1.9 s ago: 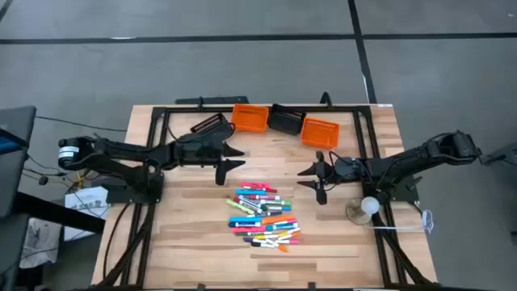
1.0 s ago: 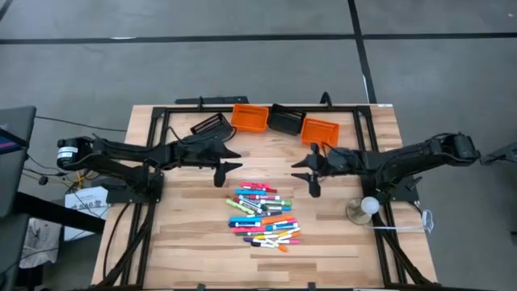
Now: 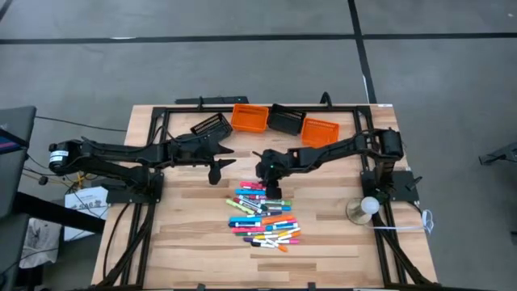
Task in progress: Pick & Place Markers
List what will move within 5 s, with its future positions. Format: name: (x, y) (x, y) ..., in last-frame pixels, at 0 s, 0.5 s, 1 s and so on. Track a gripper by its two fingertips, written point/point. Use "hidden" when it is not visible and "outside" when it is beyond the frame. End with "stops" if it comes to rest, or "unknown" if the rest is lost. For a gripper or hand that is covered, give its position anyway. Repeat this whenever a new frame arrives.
pink highlighter: (254, 185) (254, 185) (255, 185) (256, 183) (256, 181) (256, 179) (257, 174) (273, 154) (305, 130) (320, 127) (322, 130)
robot's right gripper: (258, 184)/(258, 178) (259, 188)/(258, 183) (260, 187)/(259, 181) (263, 187)/(262, 181) (264, 182)/(264, 178) (264, 181)/(264, 178) (265, 176)/(265, 173) (284, 156)/(284, 153) (313, 135)/(314, 133) (326, 134)/(327, 132) (323, 136)/(325, 134)

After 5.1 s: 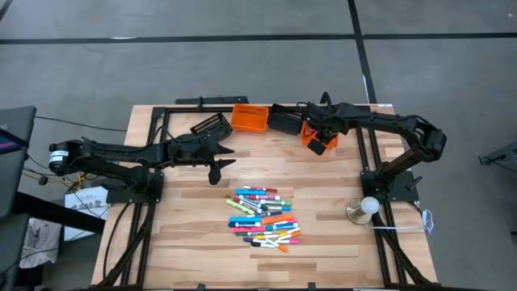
robot's left gripper: (234, 152)/(236, 160) (234, 152)/(236, 160) (234, 152)/(236, 160) (234, 152)/(236, 160) (239, 170)/(239, 178) (242, 188)/(241, 196) (243, 192)/(242, 201) stops
robot's right gripper: (323, 137)/(325, 134) (320, 139)/(324, 133) (299, 153)/(301, 148) (288, 194)/(287, 188) (279, 211)/(279, 204) (279, 213)/(279, 207) (284, 219)/(284, 213) (285, 222)/(285, 216) (285, 221)/(285, 219) (288, 220)/(288, 217) (296, 213)/(296, 210)

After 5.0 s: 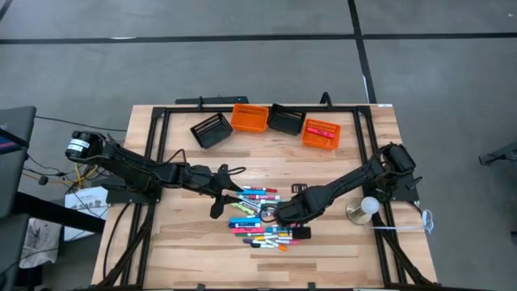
orange highlighter: (277, 220) (294, 181) (312, 142) (317, 140) stops
robot's left gripper: (244, 192)/(243, 200) (244, 192)/(243, 200) (244, 192)/(243, 200) (244, 192)/(243, 200) (244, 192)/(243, 200) (244, 192)/(243, 200) (238, 196)/(237, 204) (236, 179)/(237, 187) (245, 182)/(245, 189) (245, 188)/(244, 195) (244, 188)/(244, 195)
robot's right gripper: (296, 213)/(296, 210) (303, 188)/(303, 185) (318, 147)/(320, 145) (327, 139)/(329, 137) (326, 140)/(329, 137) (320, 132)/(327, 128) (306, 152)/(311, 146) (301, 168)/(305, 162) (301, 175)/(305, 168) stops

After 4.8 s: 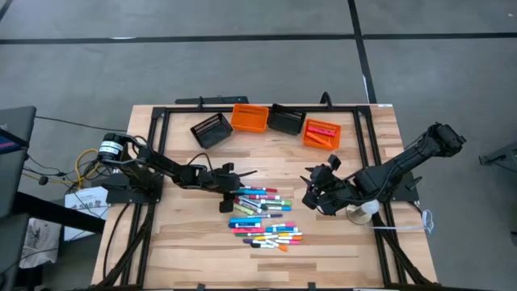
thin red-capped marker: (259, 189) (259, 189) (259, 189) (259, 180) (259, 171) (257, 160) (254, 150) (251, 142) stops
robot's right gripper: (301, 176)/(305, 170) (301, 176)/(305, 170) (301, 176)/(305, 170) (300, 176)/(304, 170) (300, 176)/(304, 170) (300, 176)/(303, 170) (291, 184)/(294, 177) (273, 204)/(275, 196) (265, 201)/(267, 192) (263, 202)/(264, 193) (263, 198)/(263, 195)

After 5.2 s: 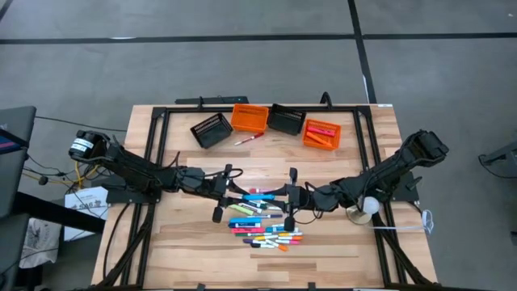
blue highlighter: (258, 196) (258, 196) (261, 192) (277, 177) (301, 159) (325, 140) (327, 138) (324, 140) stops
robot's left gripper: (250, 196)/(249, 201) (251, 189)/(249, 200) (248, 184)/(247, 197) (235, 178)/(234, 191) (235, 177)/(234, 190) (235, 177)/(234, 190) (235, 177)/(234, 190) (235, 177)/(234, 190) (235, 177)/(234, 190) (238, 184)/(238, 196) (231, 191)/(230, 202)
robot's right gripper: (263, 198)/(263, 195) (263, 197)/(263, 194) (264, 197)/(264, 194) (280, 168)/(281, 165) (312, 138)/(314, 137) (329, 132)/(330, 131) (333, 136)/(336, 135) (331, 137)/(337, 133) (323, 135)/(330, 130) (302, 150)/(307, 143) (292, 182)/(297, 173)

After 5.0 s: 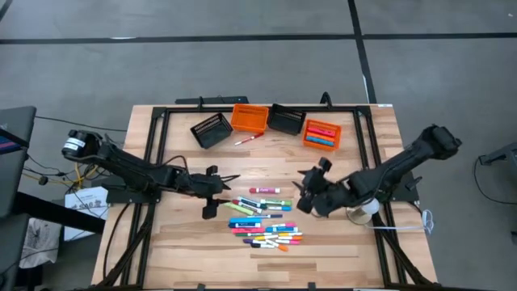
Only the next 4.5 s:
light green highlighter: (239, 208) (239, 208) (239, 208) (240, 207) (241, 206) (245, 204) (249, 206) (251, 208) stops
magenta-capped marker: (265, 191) (265, 191) (265, 191) (266, 182) (269, 168) (272, 152) (275, 139) stops
green-capped marker: (275, 202) (275, 202) (275, 202) (279, 193) (285, 179) (292, 163) (297, 149) stops
thick red-capped marker: (247, 206) (247, 206) (247, 206) (250, 197) (254, 181) (259, 164) (264, 150) stops
dark-capped marker: (252, 202) (252, 202) (252, 202) (255, 193) (260, 177) (265, 160) (269, 146) stops
robot's left gripper: (231, 191)/(230, 202) (229, 196)/(229, 207) (228, 198)/(228, 209) (228, 203)/(228, 209) (227, 205)/(227, 209) (237, 201)/(236, 206) (240, 203)/(239, 207) (243, 205)/(242, 209) stops
robot's right gripper: (292, 182)/(297, 173) (290, 181)/(294, 173) (290, 184)/(294, 176) (290, 184)/(294, 176) (289, 184)/(293, 176) (285, 188)/(289, 180) (274, 204)/(275, 194) (262, 211)/(263, 202) (259, 214)/(259, 206) (259, 210)/(259, 207)

